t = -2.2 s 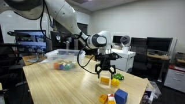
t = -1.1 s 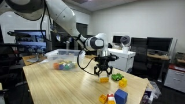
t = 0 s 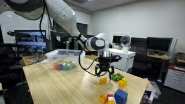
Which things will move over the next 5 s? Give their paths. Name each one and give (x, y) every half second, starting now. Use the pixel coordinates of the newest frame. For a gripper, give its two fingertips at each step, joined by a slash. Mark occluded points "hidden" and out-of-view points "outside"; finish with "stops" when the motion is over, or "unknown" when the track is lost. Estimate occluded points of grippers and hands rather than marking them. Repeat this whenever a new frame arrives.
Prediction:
yellow and white toy brick: (103, 80) (102, 80) (102, 80) (102, 80) (102, 80) (104, 71) (105, 60) (106, 49) (88, 45) (75, 52) (68, 62)
gripper: (110, 80)/(100, 80) (108, 78)/(99, 80) (108, 79)/(97, 81) (107, 79)/(96, 79) (110, 81)/(98, 81) (106, 82)/(98, 82) (109, 77)/(105, 77) (108, 50)/(105, 52) (90, 45)/(87, 47) (77, 49)/(74, 51) (80, 47)/(75, 49)

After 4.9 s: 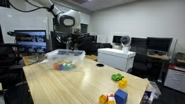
green toy car: (118, 77) (118, 77) (118, 77) (118, 77) (118, 77) (118, 77) (117, 76) (120, 73) stops
gripper: (77, 49)/(73, 50) (95, 44)/(87, 48) (112, 65)/(102, 69) (120, 73)/(109, 77) (121, 71)/(111, 75) (121, 75)/(112, 80) (119, 74)/(114, 78) (113, 63)/(112, 64) (111, 51)/(110, 51) (119, 61)/(114, 63) (120, 68)/(110, 70)

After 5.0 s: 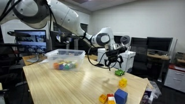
gripper: (120, 68)/(110, 70) (123, 69)/(113, 71) (121, 71)/(111, 72) (120, 68)/(110, 70) (116, 68)/(107, 69) (117, 68)/(108, 68) (122, 73)/(113, 73) (124, 77)/(115, 77) (124, 73)/(115, 73) (122, 73)/(116, 73) (121, 68)/(115, 68)

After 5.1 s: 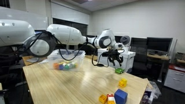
gripper: (121, 66)/(115, 66) (120, 57)/(114, 57) (124, 64)/(115, 64) (120, 69)/(112, 69) (122, 70)/(113, 71) (124, 72)/(115, 72) (125, 72)/(115, 72) (122, 73)/(117, 73) (119, 73)/(119, 73) (120, 73)/(119, 74) (123, 70)/(116, 71)

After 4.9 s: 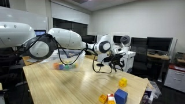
gripper: (123, 71)/(117, 72) (122, 58)/(113, 61) (122, 54)/(113, 57) (122, 54)/(112, 56) (122, 54)/(112, 56) (126, 56)/(115, 58) (127, 62)/(115, 63) (129, 58)/(117, 60) (128, 54)/(117, 56) (123, 43)/(112, 44) (122, 38)/(110, 38)

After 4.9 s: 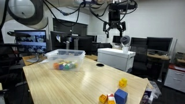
gripper: (121, 38)/(109, 38) (125, 45)/(113, 45) (122, 50)/(110, 49) (131, 40)/(120, 42) (132, 52)/(123, 55) (131, 51)/(122, 54) (129, 53)/(118, 55) (124, 52)/(112, 53) (123, 47)/(111, 47) (125, 56)/(113, 54) (126, 67)/(115, 65)

